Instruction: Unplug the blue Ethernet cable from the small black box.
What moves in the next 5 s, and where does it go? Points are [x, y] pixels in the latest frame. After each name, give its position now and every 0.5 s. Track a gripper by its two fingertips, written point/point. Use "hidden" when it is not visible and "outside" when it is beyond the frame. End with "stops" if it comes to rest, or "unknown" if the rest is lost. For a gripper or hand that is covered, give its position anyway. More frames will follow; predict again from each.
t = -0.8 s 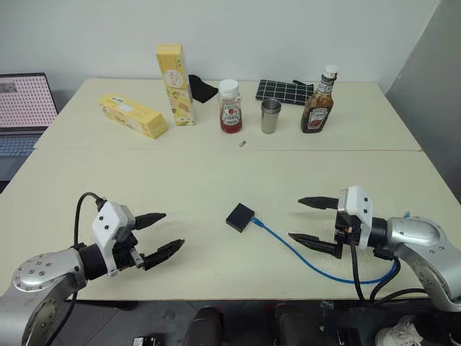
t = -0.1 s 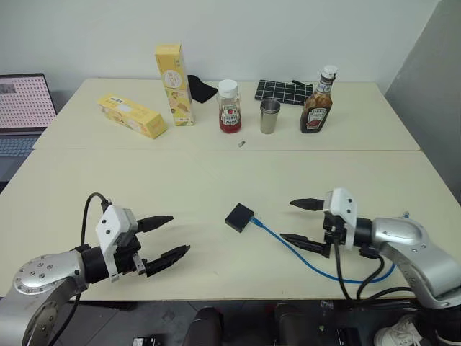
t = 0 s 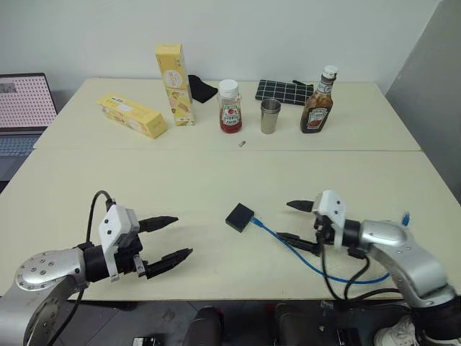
small black box: [240, 217] [240, 217] [232, 211] [224, 204] [218, 202] [213, 205] [214, 206] [220, 210] [223, 216] [221, 220] [221, 221]
blue Ethernet cable: [337, 278] [337, 278] [334, 261] [331, 244] [328, 231] [326, 230] [326, 230] [331, 232] [335, 234] stops
left gripper: [179, 218]/[193, 249] [187, 231]/[194, 268] [193, 214]/[203, 245] [199, 198]/[211, 222] [206, 187]/[219, 205] [213, 196]/[218, 207] [216, 199]/[220, 207] [223, 205]/[226, 212] [225, 212]/[228, 219] [224, 215]/[227, 223] [223, 216]/[227, 224]
right gripper: [286, 204]/[276, 233] [267, 210]/[252, 235] [255, 201]/[246, 220] [243, 192]/[240, 205] [233, 187]/[234, 195] [228, 190]/[230, 198] [240, 193]/[243, 212] [243, 194]/[243, 217] [240, 200]/[237, 221] [238, 205]/[235, 224] [237, 207]/[235, 220]

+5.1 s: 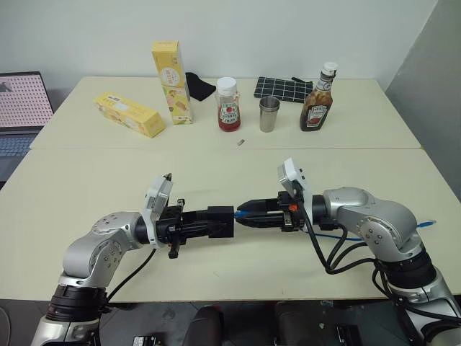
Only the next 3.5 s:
small black box: [221, 221] [221, 221] [215, 219] [207, 216] [204, 203] [148, 172] [133, 183] [131, 184]
blue Ethernet cable: [333, 236] [333, 238] [340, 244] [349, 240] [358, 239] stops
left gripper: [223, 216]/[227, 224] [223, 216]/[227, 224] [217, 213]/[220, 221] [209, 209]/[212, 216] [207, 197]/[211, 205] [145, 167]/[156, 174] [128, 178]/[144, 180] [121, 198]/[148, 203]
right gripper: [237, 208]/[235, 219] [236, 210]/[236, 216] [251, 212]/[250, 218] [272, 177]/[271, 182] [294, 170]/[287, 178] [249, 167]/[242, 187] [230, 178]/[225, 198] [233, 187]/[226, 205]

